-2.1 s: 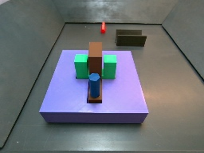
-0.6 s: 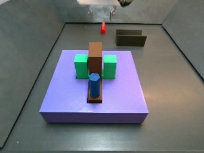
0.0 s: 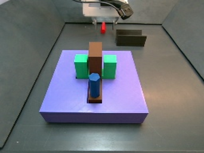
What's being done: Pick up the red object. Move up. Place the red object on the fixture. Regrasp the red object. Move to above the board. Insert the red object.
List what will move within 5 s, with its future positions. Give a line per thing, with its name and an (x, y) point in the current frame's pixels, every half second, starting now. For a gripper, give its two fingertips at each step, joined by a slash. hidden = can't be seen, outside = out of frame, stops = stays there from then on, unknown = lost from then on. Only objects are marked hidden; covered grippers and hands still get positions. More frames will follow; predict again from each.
red peg: (103, 28) (103, 28) (103, 28) (103, 28) (104, 28) (104, 27) (104, 28) (104, 28) (104, 19) (106, 15) (113, 12)
gripper: (113, 29)/(97, 29) (113, 30)/(97, 29) (112, 31)/(96, 30) (112, 32)/(96, 31) (109, 32)/(99, 32) (107, 32)/(100, 32) (107, 32)/(100, 31) (107, 32)/(100, 32) (107, 23)/(100, 23) (109, 18)/(101, 18) (117, 13)/(108, 13)

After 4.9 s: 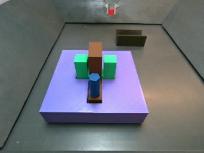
red peg: (112, 12) (119, 12) (128, 14) (135, 19) (136, 26) (134, 31) (134, 32) (133, 32) (132, 32) stops
gripper: (115, 14)/(107, 14) (123, 13)/(114, 12) (133, 16)/(123, 16) (142, 19)/(131, 20) (142, 25)/(133, 27) (140, 31)/(131, 33) (140, 31)/(131, 33) (139, 30)/(130, 33) (139, 31)/(130, 34) (138, 30)/(129, 33) (145, 26)/(124, 32)

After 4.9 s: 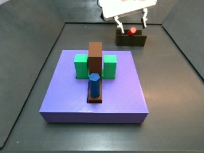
gripper: (144, 27)/(124, 33) (147, 20)/(126, 27) (150, 16)/(127, 23) (153, 14)/(129, 21) (157, 13)/(133, 17) (160, 14)/(136, 14) (161, 14)/(138, 15) (155, 17)/(133, 16) (145, 24)/(125, 23) (140, 28)/(120, 27) (140, 28)/(120, 28)

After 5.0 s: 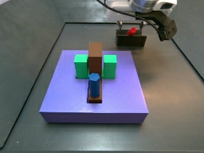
red peg: (131, 32) (131, 32) (131, 32) (132, 33) (132, 33) (132, 33) (132, 32) (136, 1) hidden hidden hidden
gripper: (140, 28)/(120, 28) (142, 30)/(122, 30) (142, 32)/(122, 32) (136, 32)/(127, 33) (136, 33)/(127, 33) (137, 32)/(127, 33) (136, 32)/(127, 32) outside outside outside outside

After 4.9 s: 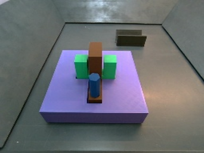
red peg: hidden hidden hidden (96, 9) (94, 22) (97, 29) (96, 34) (95, 38) (96, 38) (97, 38) (97, 44)
gripper: outside outside outside outside (101, 19)/(87, 18) (103, 22)/(90, 21) (102, 29)/(89, 27) (101, 32)/(88, 31) (103, 32)/(90, 31) (103, 32)/(90, 31) (103, 39)/(90, 38)

